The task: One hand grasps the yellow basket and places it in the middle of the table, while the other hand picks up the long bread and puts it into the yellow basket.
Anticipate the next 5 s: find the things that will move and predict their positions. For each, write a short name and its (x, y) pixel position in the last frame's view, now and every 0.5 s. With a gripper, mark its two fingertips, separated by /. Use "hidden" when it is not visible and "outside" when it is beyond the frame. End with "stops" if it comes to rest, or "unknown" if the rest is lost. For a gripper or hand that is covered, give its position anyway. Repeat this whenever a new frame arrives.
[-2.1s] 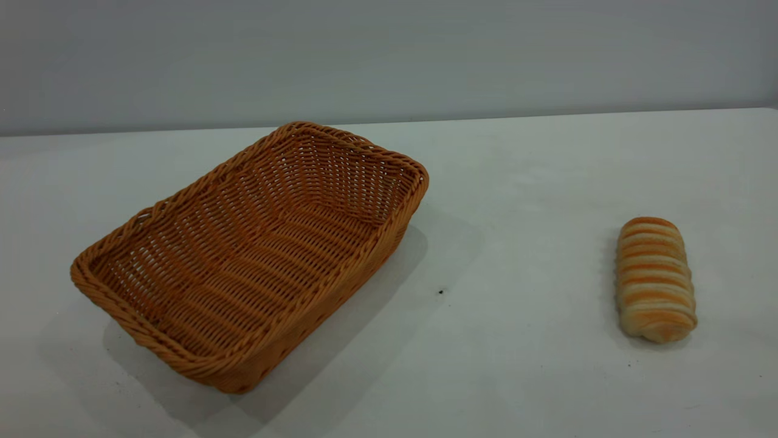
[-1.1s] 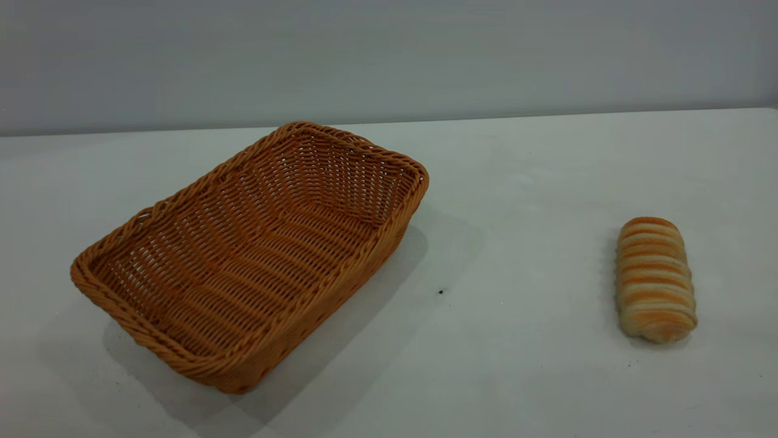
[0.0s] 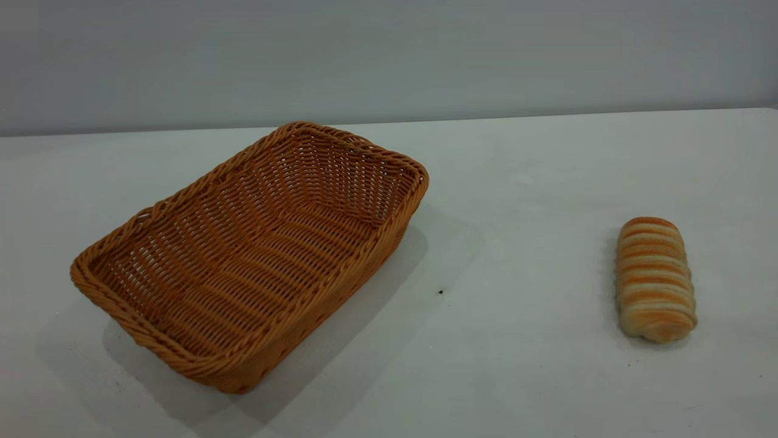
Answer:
woven yellow-brown basket: (250, 255) (250, 255) (250, 255) (250, 255) (250, 255) (250, 255) (250, 255) (250, 255) (260, 252) (296, 259) (341, 268)
robot's left gripper: outside outside outside outside outside/(37, 283) (37, 291)/(103, 259) (78, 309)/(139, 277) (101, 323)/(157, 291) (122, 325)/(153, 307) (141, 298)/(152, 291) (203, 221)/(213, 217)

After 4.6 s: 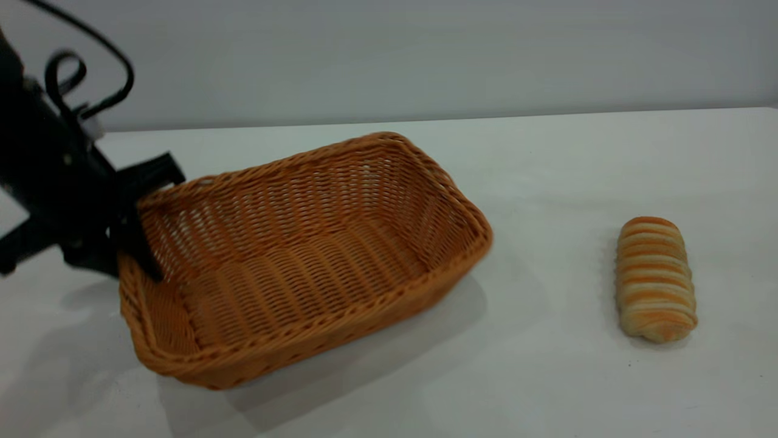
woven yellow-brown basket: (303, 260) (351, 269) (379, 279) (378, 289) stops
long ridged bread: (655, 280) (655, 280) (655, 280) (655, 280) (655, 280) (655, 280) (655, 280) (656, 281) (656, 282) (657, 281) (672, 229)
robot's left gripper: (146, 280)/(157, 275) (215, 219)/(226, 215) (231, 265)/(241, 262) (224, 271)/(251, 267) (195, 219)/(249, 215) (181, 123)/(233, 116) (169, 73)/(222, 63) (168, 78)/(222, 68) stops
robot's right gripper: outside outside outside outside (732, 162)/outside (681, 178)/(754, 169) (642, 239)/(708, 235) (617, 267)/(678, 264) (611, 291)/(669, 286) (645, 296)/(659, 294) (672, 286)/(678, 284)

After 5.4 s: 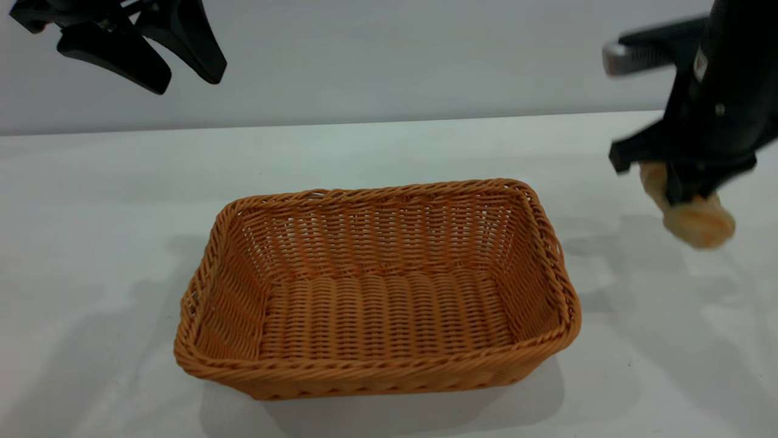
long ridged bread: (683, 191) (544, 163) (473, 204) (451, 241) (434, 268) (418, 295) stops
robot's left gripper: (167, 84)/(221, 74) (167, 84)/(221, 74) (137, 38)/(193, 33) outside (3, 13)/(69, 11) outside outside outside outside outside outside
robot's right gripper: (677, 198)/(683, 196) (552, 166)/(557, 164) (465, 221)/(472, 218) (440, 246)/(489, 222) (458, 235)/(499, 211) (548, 124)/(581, 103) (670, 7)/outside outside outside outside outside

